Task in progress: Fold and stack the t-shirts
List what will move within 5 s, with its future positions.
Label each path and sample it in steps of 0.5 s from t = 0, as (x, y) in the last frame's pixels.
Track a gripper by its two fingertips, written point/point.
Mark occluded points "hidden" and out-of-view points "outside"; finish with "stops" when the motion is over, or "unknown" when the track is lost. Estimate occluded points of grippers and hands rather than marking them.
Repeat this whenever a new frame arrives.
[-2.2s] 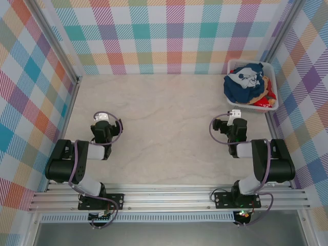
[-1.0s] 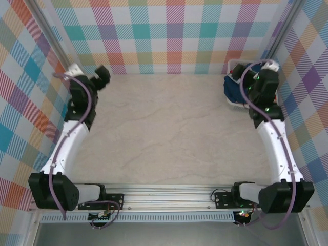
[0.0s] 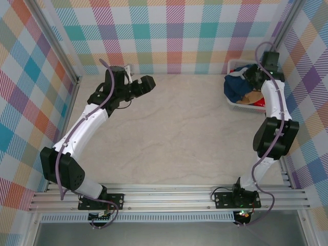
navy blue t-shirt: (243, 81) (192, 104) (141, 126) (140, 126) (140, 126) (149, 116) (164, 98) (155, 100) (140, 107) (134, 110) (134, 110)
robot's left gripper: (141, 89)/(154, 83) (126, 97)/(142, 90) (119, 103)/(135, 97) (154, 110)/(169, 111) (158, 108)/(171, 108) (168, 106)/(168, 106) (171, 58)/(172, 58) (128, 31)/(128, 31) (108, 154)/(113, 144) (141, 117)/(153, 113) (136, 119)/(136, 119)
robot's right gripper: (247, 76)/(248, 76) (206, 29)/(207, 29) (160, 126)/(169, 126) (203, 106)/(212, 111) (207, 113)/(216, 118) (209, 116)/(217, 122) (210, 115)/(218, 121) (207, 110)/(214, 116) (187, 120)/(193, 124) (171, 109)/(177, 114) (163, 103)/(168, 109)

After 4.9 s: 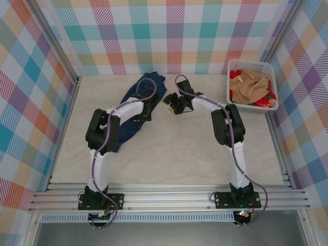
navy blue t-shirt: (134, 110) (134, 110) (139, 113) (154, 119) (163, 122) (163, 122) (164, 123) stops
robot's left gripper: (138, 119)/(138, 119) (129, 109)/(130, 109) (114, 106)/(114, 106) (117, 111)/(117, 111) (112, 116)/(118, 112) (128, 116)/(134, 113) (134, 118)/(137, 117) (133, 117)/(135, 117) (134, 118)/(136, 117) (155, 117)/(158, 117) (171, 119)/(174, 119)
robot's right gripper: (164, 103)/(170, 109) (148, 104)/(153, 110) (154, 111)/(154, 111) (194, 131)/(194, 131) (205, 121)/(212, 127) (197, 117)/(203, 120) (208, 120)/(209, 120) (216, 135)/(221, 137) (215, 131)/(221, 136) (211, 128)/(215, 133) (212, 128)/(217, 133)

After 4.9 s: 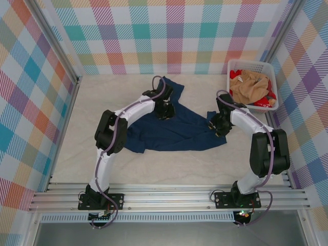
robot's left gripper: (169, 117)/(172, 117) (173, 122)/(176, 122) (173, 123)/(175, 122) (173, 122)/(175, 122) (172, 121)/(174, 120) (168, 116)/(170, 115) (148, 108)/(154, 106) (137, 124)/(143, 122) (136, 123)/(142, 121) (136, 123)/(141, 121) (133, 124)/(139, 122)
robot's right gripper: (212, 128)/(216, 133) (209, 130)/(214, 136) (209, 129)/(212, 134) (214, 133)/(214, 133) (220, 153)/(220, 153) (221, 163)/(223, 167) (204, 133)/(208, 136) (210, 139)/(214, 143) (212, 143)/(214, 147) (213, 144)/(213, 144) (217, 137)/(217, 137)

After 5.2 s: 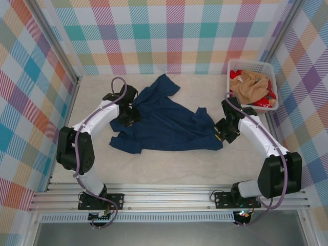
navy blue t-shirt: (161, 123) (165, 129) (166, 129) (166, 130) (167, 130) (167, 129) (165, 127) (160, 122) (155, 119) stops
robot's left gripper: (131, 124)/(137, 121) (133, 126)/(139, 123) (134, 126)/(139, 124) (170, 127)/(175, 126) (182, 130)/(187, 129) (194, 134)/(198, 134) (191, 133)/(195, 133) (175, 109)/(178, 108) (157, 108)/(164, 104) (108, 142)/(113, 136) (109, 142)/(112, 136)
robot's right gripper: (219, 137)/(219, 137) (220, 157)/(220, 158) (220, 160)/(222, 164) (220, 164)/(223, 169) (220, 160)/(222, 165) (221, 162)/(221, 162) (222, 153)/(222, 153) (217, 134)/(217, 134) (220, 140)/(220, 140) stops

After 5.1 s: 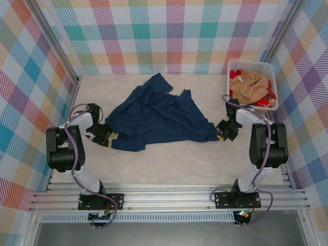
navy blue t-shirt: (156, 118) (156, 118) (156, 118) (156, 118) (156, 118) (156, 118) (157, 117) (150, 102) (140, 89) (139, 81) (149, 76)
robot's left gripper: (110, 144)/(112, 138) (112, 144)/(114, 138) (113, 144)/(115, 138) (112, 144)/(114, 137) (114, 140)/(114, 134) (114, 145)/(114, 140) (109, 137)/(109, 137) (100, 89)/(100, 89) (66, 41)/(66, 41) (77, 5)/(77, 5) (95, 23)/(95, 23)
robot's right gripper: (220, 138)/(220, 138) (219, 138)/(219, 138) (219, 138)/(219, 138) (219, 139)/(219, 139) (218, 139)/(218, 139) (218, 139)/(218, 139) (218, 139)/(218, 139) (217, 95)/(217, 95) (230, 66)/(230, 66) (220, 55)/(220, 55) (215, 39)/(215, 39)

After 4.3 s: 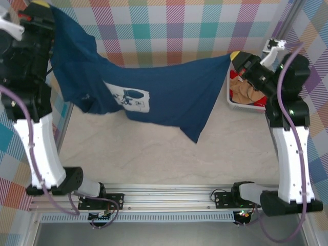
navy blue t-shirt: (134, 83) (145, 78) (156, 73) (159, 87) (156, 114) (153, 110) (144, 99) (142, 78) (142, 53) (148, 71) (159, 116)
robot's left gripper: (47, 4)/(47, 4) (104, 35)/(104, 35) outside (131, 127)/(131, 127) (135, 154)/(135, 154) (129, 127)/(129, 127) (70, 57)/(70, 57) (89, 21)/(89, 21) outside (116, 98)/(116, 98) (137, 155)/(137, 155)
robot's right gripper: (232, 54)/(232, 54) (210, 56)/(210, 56) (235, 22)/(235, 22) (211, 113)/(211, 113) (212, 137)/(212, 137) (217, 125)/(217, 125) (218, 76)/(218, 76) (207, 55)/(207, 55) (236, 25)/(236, 25) (219, 88)/(219, 88) (228, 131)/(228, 131)

